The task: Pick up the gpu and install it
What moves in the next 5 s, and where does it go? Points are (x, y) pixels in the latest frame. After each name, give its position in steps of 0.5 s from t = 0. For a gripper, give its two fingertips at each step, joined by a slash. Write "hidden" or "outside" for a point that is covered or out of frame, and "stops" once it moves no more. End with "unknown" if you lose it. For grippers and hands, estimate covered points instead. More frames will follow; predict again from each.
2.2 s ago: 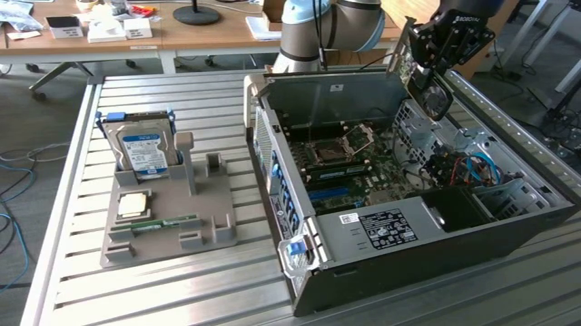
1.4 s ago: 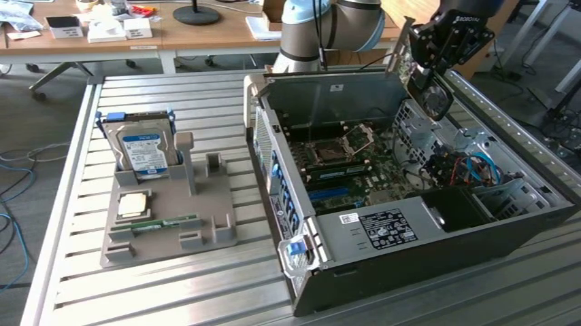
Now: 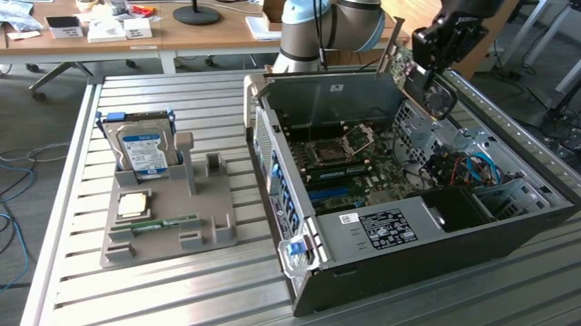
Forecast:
green graphics card: (420, 81) (418, 80) (417, 80) (415, 80) (413, 80) (412, 80) (411, 80) (409, 81) stops

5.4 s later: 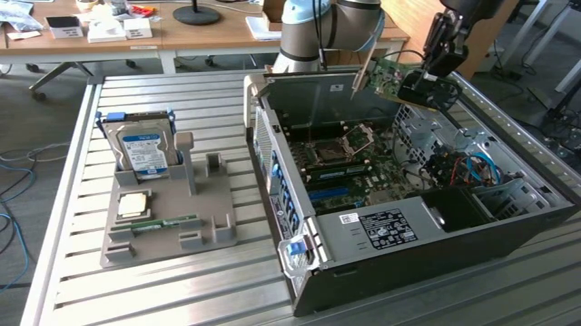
green graphics card: (407, 84) (406, 85) (405, 86) (405, 87) (405, 88) (405, 89) (405, 90) (405, 91) (405, 93) (404, 95) (399, 96)
gripper: (420, 82)/(421, 88) (419, 83)/(421, 89) (418, 84)/(421, 90) (418, 84)/(421, 90) (417, 85)/(422, 91) (417, 85)/(422, 91) (417, 86)/(422, 92) (416, 87)/(422, 93) (415, 89)/(421, 95) (415, 90)/(421, 96) (408, 91)/(414, 97)

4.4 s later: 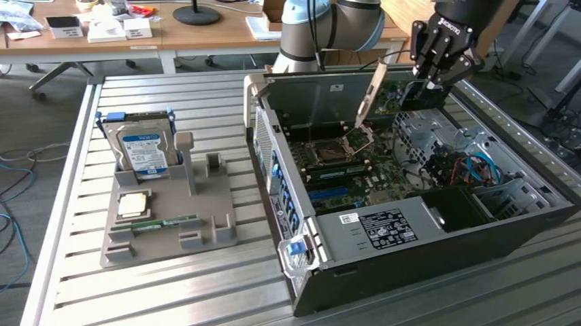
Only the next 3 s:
green graphics card: (405, 94) (400, 96) (395, 98) (389, 102) (384, 106) (379, 110) (376, 112)
gripper: (415, 90)/(421, 96) (410, 91)/(416, 97) (403, 94)/(409, 100) (398, 98)/(404, 104) (393, 102)/(398, 108) (387, 105)/(393, 112) (383, 110)/(389, 116)

